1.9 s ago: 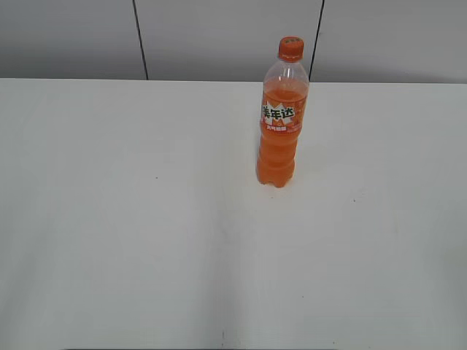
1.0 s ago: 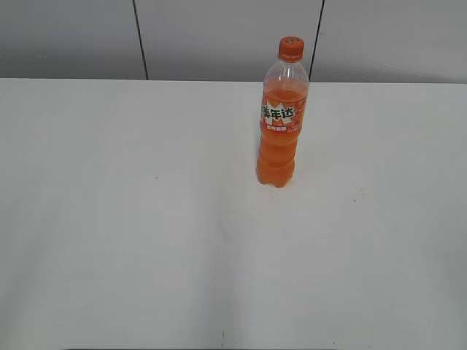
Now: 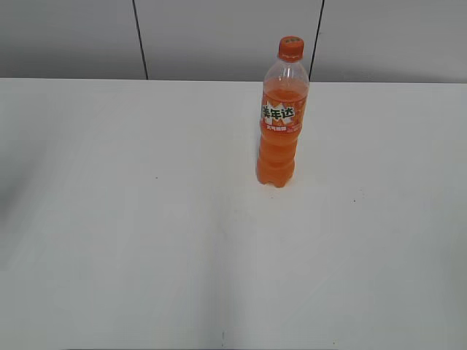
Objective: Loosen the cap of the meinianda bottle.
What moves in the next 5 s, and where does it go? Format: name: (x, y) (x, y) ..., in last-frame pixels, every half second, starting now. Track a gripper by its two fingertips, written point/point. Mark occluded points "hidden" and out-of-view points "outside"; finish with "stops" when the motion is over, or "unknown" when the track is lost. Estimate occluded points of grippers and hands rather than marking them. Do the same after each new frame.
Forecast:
robot's left gripper: outside outside (14, 31)/(48, 38) (45, 84)/(73, 90) (116, 100)/(135, 114) (166, 111)/(186, 131) (215, 125)/(234, 144) (251, 138)/(269, 159) (260, 132)/(280, 155) (277, 138)/(297, 159) (288, 125)/(309, 145)

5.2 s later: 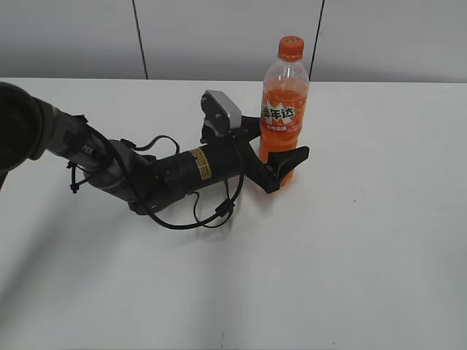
orange Meinianda soda bottle: (282, 120) (282, 120) (276, 115) (263, 100) (250, 86) (242, 100) (237, 133) (237, 146) stops
orange bottle cap: (291, 48) (291, 48) (286, 41) (273, 24) (260, 8) (253, 21) (250, 56) (245, 69) (236, 71) stops
robot's left gripper: (288, 125)/(309, 145) (290, 120)/(311, 139) (289, 123)/(310, 141) (294, 126)/(308, 139) (275, 114)/(282, 130) (246, 126)/(252, 142) (247, 143)/(254, 160) (251, 159)/(258, 175) (252, 166)/(259, 182) stops

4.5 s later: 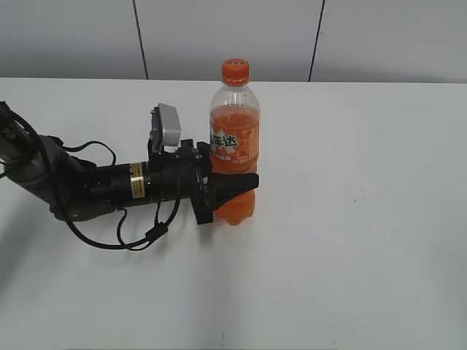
robot's right gripper: outside outside outside (404, 24)/(452, 30) (274, 38)/(320, 41) (234, 50)/(279, 52) (222, 55)/(268, 53) (218, 80)/(262, 77) (227, 81)/(253, 79) (224, 83)/(242, 78) (228, 88)/(234, 74)

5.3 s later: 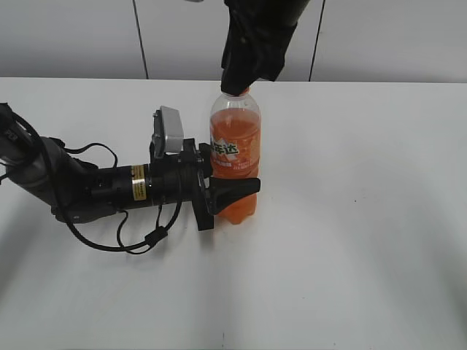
robot's right gripper: (229, 91)/(227, 74) (231, 93)/(223, 75) (228, 96)/(220, 70) (211, 68)/(227, 40) (227, 50)/(272, 48) (225, 60)/(269, 57) (218, 82)/(260, 77) (228, 82)/(247, 78) (234, 86)/(241, 73) (239, 88)/(236, 71) (243, 88)/(232, 70)

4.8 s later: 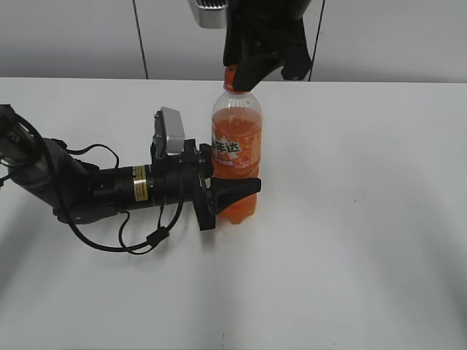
robot's right gripper: (242, 88)/(233, 70) (244, 88)/(231, 71) (244, 89)/(231, 68) (228, 75)/(233, 42) (214, 58)/(254, 54) (220, 68)/(259, 64) (222, 86)/(252, 81) (229, 87)/(245, 79) (237, 93)/(237, 76) (244, 93)/(233, 75) (243, 93)/(231, 75)

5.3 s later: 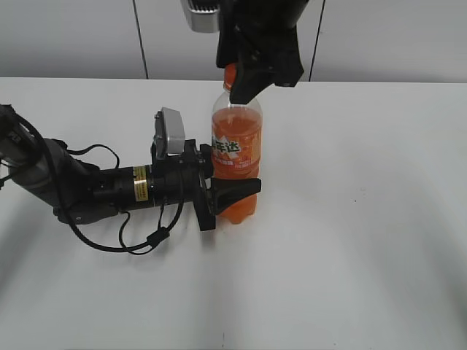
orange bottle cap: (238, 76) (238, 75) (238, 75) (239, 75) (239, 75) (239, 75) (238, 74) (239, 70) (252, 49) (265, 29) (285, 17)
robot's right gripper: (239, 99)/(225, 71) (224, 77)/(232, 48) (214, 50)/(254, 49) (220, 76)/(257, 73) (227, 84)/(247, 81) (231, 88)/(242, 77) (237, 90)/(236, 73) (241, 90)/(231, 72) (243, 84)/(233, 66) (245, 46)/(245, 27) (318, 45)/(335, 40)

